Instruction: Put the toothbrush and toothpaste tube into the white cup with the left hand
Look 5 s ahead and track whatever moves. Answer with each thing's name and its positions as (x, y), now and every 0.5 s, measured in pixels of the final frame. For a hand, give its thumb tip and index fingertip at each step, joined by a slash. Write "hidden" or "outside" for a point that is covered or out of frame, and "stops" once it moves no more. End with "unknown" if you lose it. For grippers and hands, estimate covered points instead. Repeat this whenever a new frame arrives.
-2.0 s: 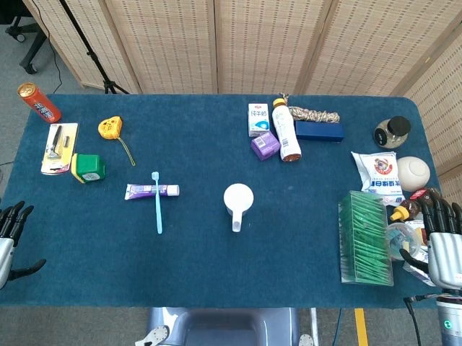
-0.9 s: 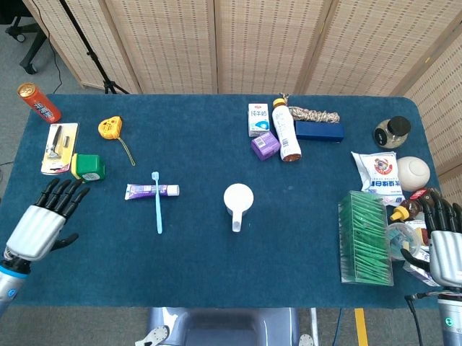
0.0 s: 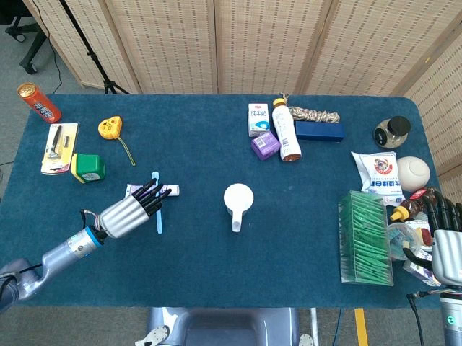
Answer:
light blue toothbrush: (157, 203) (157, 203) (157, 203) (157, 203) (156, 204) (156, 202) (160, 195) (165, 187) (175, 188) (212, 196) (233, 196)
left robot hand: (153, 213)/(170, 190) (163, 210)/(178, 192) (165, 211)/(181, 192) (166, 212)/(183, 193) (165, 213)/(175, 203) (164, 212)/(172, 205) (165, 205)/(171, 199) (165, 198)/(171, 188) (173, 196)/(181, 186) (211, 201)/(218, 194) (234, 200)/(241, 194)
right robot hand: (404, 249)/(425, 197) (406, 248)/(427, 196) (406, 248)/(428, 196) (406, 248)/(428, 196) (406, 249)/(427, 196) (405, 249)/(426, 196) (404, 250)/(425, 197) (401, 250)/(421, 199) (399, 251)/(416, 200) stops

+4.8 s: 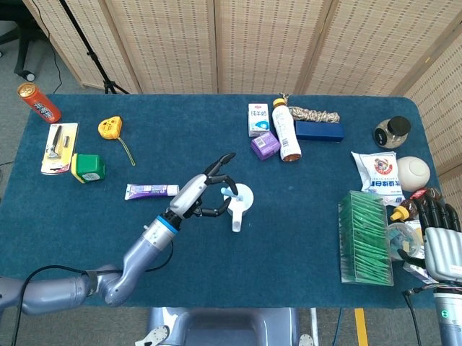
left robot hand: (230, 199)/(237, 193) (240, 202)/(247, 196) (242, 200)/(252, 188) (232, 193)/(240, 164) (194, 177)/(199, 139) (156, 182)/(161, 148) (153, 195)/(158, 162) (163, 197)/(166, 175) (166, 196)/(168, 180) (167, 196)/(167, 182) (164, 197)/(166, 183)
right robot hand: (398, 249)/(416, 200) (398, 249)/(415, 199) (397, 249)/(414, 199) (397, 249)/(414, 200) (394, 250)/(409, 200) stops

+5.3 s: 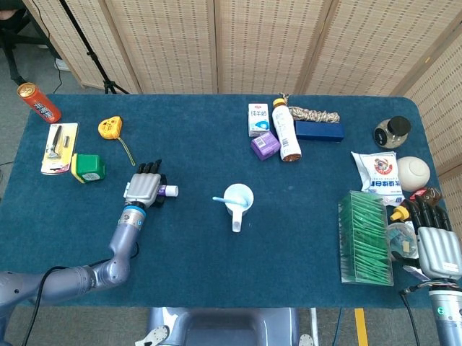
purple toothpaste tube: (152, 190) (159, 185) (164, 181) (176, 181) (209, 171) (230, 187) (230, 190) (233, 194) stops
left robot hand: (163, 197)/(165, 183) (167, 192)/(170, 177) (167, 186)/(170, 176) (178, 187)/(180, 176) (209, 178)/(214, 164) (230, 193)/(235, 180) (230, 195)/(235, 182) (234, 199)/(239, 186) (235, 200)/(240, 188) (237, 203)/(242, 188) (237, 204)/(246, 176)

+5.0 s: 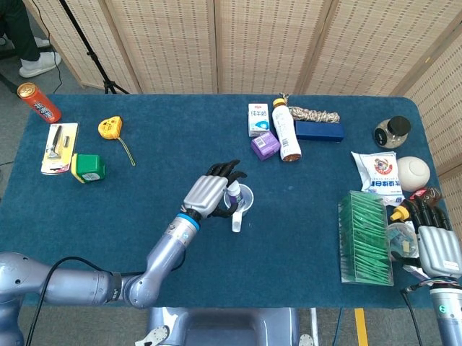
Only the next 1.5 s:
left robot hand: (237, 204)/(246, 176) (212, 194)/(221, 153) (122, 214)/(122, 157) (47, 254)/(36, 200)

